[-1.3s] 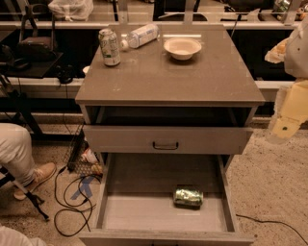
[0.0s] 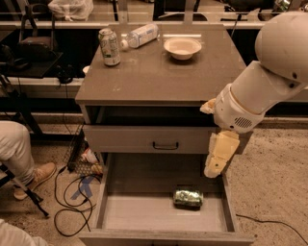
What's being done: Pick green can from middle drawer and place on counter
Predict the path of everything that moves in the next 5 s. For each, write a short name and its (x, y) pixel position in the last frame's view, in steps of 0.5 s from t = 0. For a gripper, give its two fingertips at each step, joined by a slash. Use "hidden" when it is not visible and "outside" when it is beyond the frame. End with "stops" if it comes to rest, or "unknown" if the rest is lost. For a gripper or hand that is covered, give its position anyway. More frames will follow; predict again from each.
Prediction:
green can: (188, 197) (188, 197) (188, 197) (188, 197) (188, 197) (188, 197) (188, 197) (188, 196) (193, 194) (208, 184) (221, 175)
robot gripper with yellow fingers: (209, 175)/(202, 109) (211, 185)/(207, 124) (212, 196)/(213, 144) (207, 203)/(208, 157) (203, 208)/(204, 161) (196, 212)/(197, 168) (189, 214)/(190, 174) (186, 207)/(188, 184) (191, 203)/(193, 184) (207, 194)/(209, 174) (219, 185)/(221, 165)

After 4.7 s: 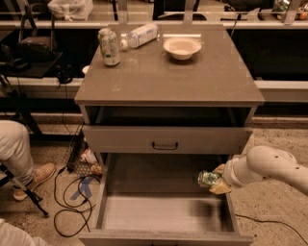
green can: (213, 180) (220, 174) (243, 163) (269, 146) (278, 129) (276, 104) (250, 64) (234, 68) (212, 69) (194, 71) (184, 72)
robot gripper with yellow fingers: (212, 191)/(214, 171) (219, 185)/(220, 164) (241, 176)/(243, 152) (266, 162)/(269, 133) (275, 146)/(279, 115) (273, 122)/(276, 89) (247, 82)/(249, 49) (232, 84)/(234, 54) (211, 83)/(211, 55) (192, 82)/(193, 58) (182, 83)/(183, 59)

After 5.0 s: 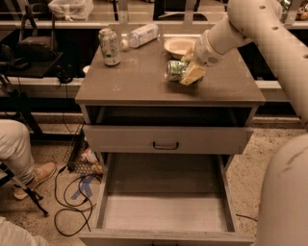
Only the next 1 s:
robot gripper with yellow fingers: (182, 83)/(183, 59) (184, 84)/(185, 54) (192, 94)/(191, 44)

